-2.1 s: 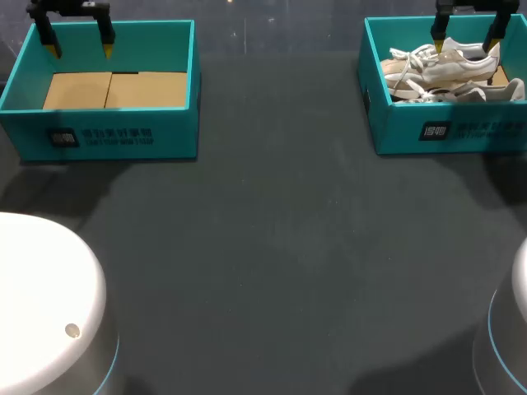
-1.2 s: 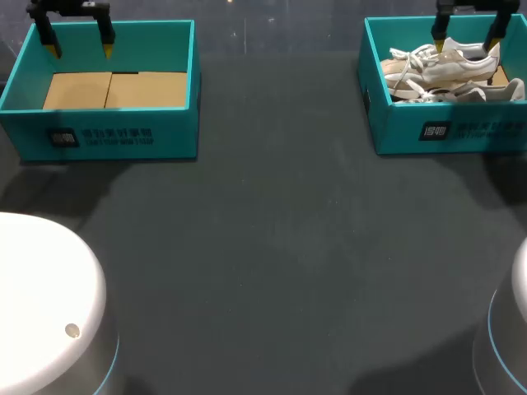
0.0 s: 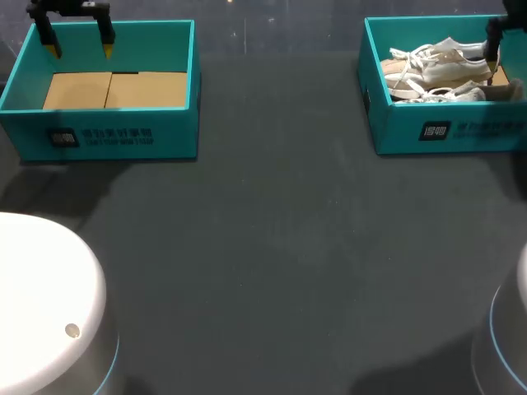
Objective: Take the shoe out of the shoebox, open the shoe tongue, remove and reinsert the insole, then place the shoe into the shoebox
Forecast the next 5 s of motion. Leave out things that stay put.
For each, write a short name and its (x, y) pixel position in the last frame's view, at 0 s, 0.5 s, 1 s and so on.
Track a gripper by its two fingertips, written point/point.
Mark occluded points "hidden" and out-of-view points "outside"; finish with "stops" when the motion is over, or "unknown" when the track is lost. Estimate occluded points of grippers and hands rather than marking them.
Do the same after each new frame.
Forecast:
white sneaker: (458, 105) (458, 105) (458, 105) (458, 105) (458, 105) (458, 105) (458, 105) (458, 101) (459, 89) (459, 77) (462, 65)
robot's right gripper: (492, 73)/outside (496, 86)/outside (499, 96)/outside (501, 102)/outside (503, 105)/outside (507, 105)/(525, 105) (506, 109)/(525, 109) (513, 108)/(521, 108) (518, 98)/(524, 98) (523, 75)/outside outside

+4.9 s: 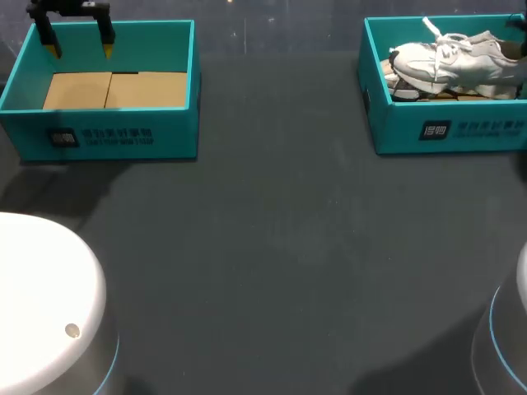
white sneaker: (461, 64) (465, 67) (472, 59) (480, 48) (476, 33) (453, 39) (431, 44) (427, 49) (408, 105) (382, 133) (384, 134)
robot's right gripper: outside outside outside outside outside outside (509, 43)/(516, 42) (508, 49)/(515, 48) (490, 102)/(497, 102) (465, 131)/(472, 130) (466, 131)/(473, 131)

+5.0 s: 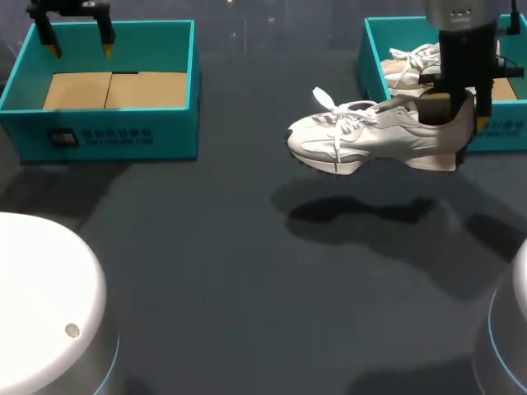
white sneaker: (384, 134) (367, 160) (350, 178) (332, 196) (315, 214) (305, 226) (296, 239) (283, 244) stops
robot's right gripper: (466, 131)/(473, 131) (450, 153)/(457, 153) (433, 164)/(439, 164) (421, 178)/(427, 178) (395, 202)/(401, 202) (391, 206)/(397, 206) (374, 226)/(380, 226) (360, 237)/(366, 237) (359, 240)/(365, 240) (352, 239)/(371, 239) (337, 217)/(385, 211)

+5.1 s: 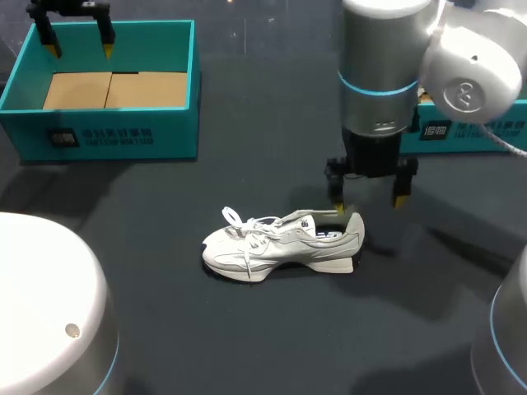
robot's right gripper: (341, 213)/(389, 207) (358, 208)/(402, 204) (380, 216)/(409, 204) (394, 229)/(405, 210) (391, 237)/(404, 214) (399, 249)/(405, 215) (403, 257)/(407, 220) (396, 253)/(399, 218) (382, 256)/(384, 221) (372, 259)/(372, 224) (360, 261)/(359, 226)

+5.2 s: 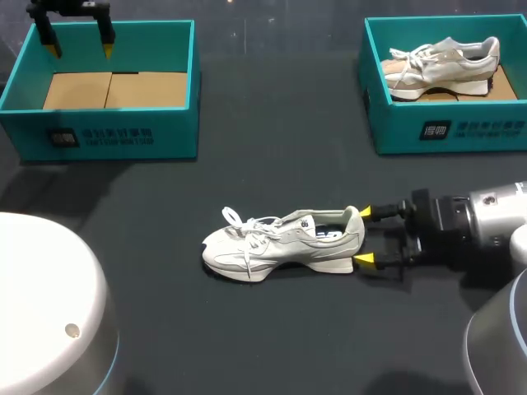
robot's left gripper: (63, 56)/(107, 56) (63, 56)/(107, 56) (63, 56)/(107, 56) (63, 56)/(107, 56) (63, 56)/(107, 56) (63, 56)/(107, 56) (76, 64)/(121, 62) (110, 88)/(158, 85) (144, 109)/(195, 107) (145, 112)/(195, 109) (216, 171)/(266, 171)
robot's right gripper: (355, 261)/(354, 225) (345, 262)/(343, 226) (336, 265)/(334, 228) stops

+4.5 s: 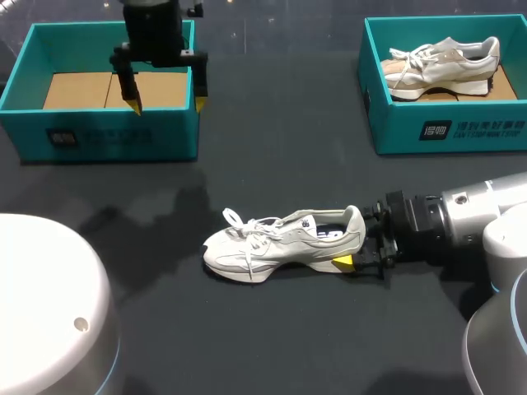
robot's left gripper: (145, 112)/(195, 109) (216, 171)/(266, 171) (252, 181)/(301, 184) (267, 192)/(314, 196) (282, 207)/(326, 213) (279, 217)/(320, 227) (273, 223)/(311, 236) (272, 222)/(303, 233) (277, 221)/(295, 226) (272, 213)/(274, 213) (242, 222)/(244, 223)

